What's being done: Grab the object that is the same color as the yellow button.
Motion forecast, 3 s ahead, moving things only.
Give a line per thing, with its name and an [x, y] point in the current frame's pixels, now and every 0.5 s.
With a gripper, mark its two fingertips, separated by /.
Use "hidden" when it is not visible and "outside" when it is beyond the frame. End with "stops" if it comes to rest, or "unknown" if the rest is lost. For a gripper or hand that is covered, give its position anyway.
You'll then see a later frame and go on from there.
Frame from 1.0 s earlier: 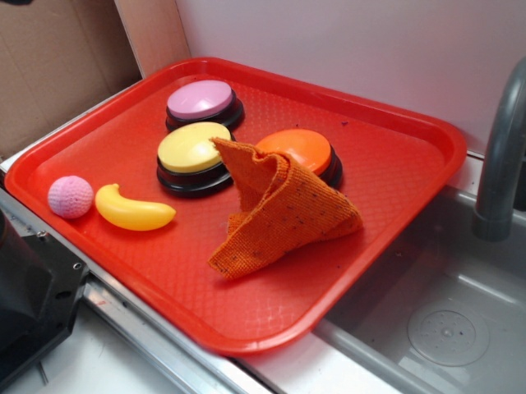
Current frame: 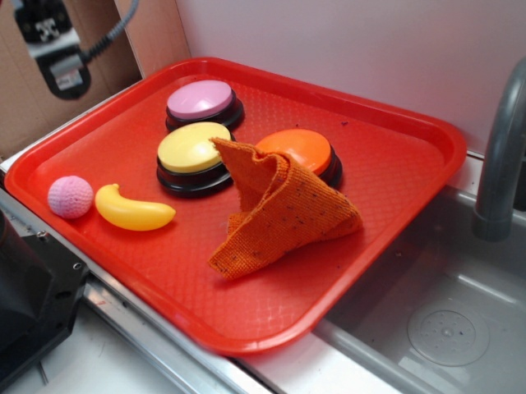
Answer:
yellow toy banana: [133, 212] [133, 212] [133, 212] [133, 212] [127, 216] [101, 188] [68, 115]
pink crocheted ball: [71, 197] [71, 197] [71, 197] [71, 197] [70, 197] [46, 191] [101, 158]
robot's right gripper: [61, 48]/[83, 83] [121, 106]/[135, 152] [144, 171]/[141, 222] [148, 203]/[147, 252] [149, 213]/[150, 247] [135, 204]/[138, 229] [108, 124]/[126, 140]

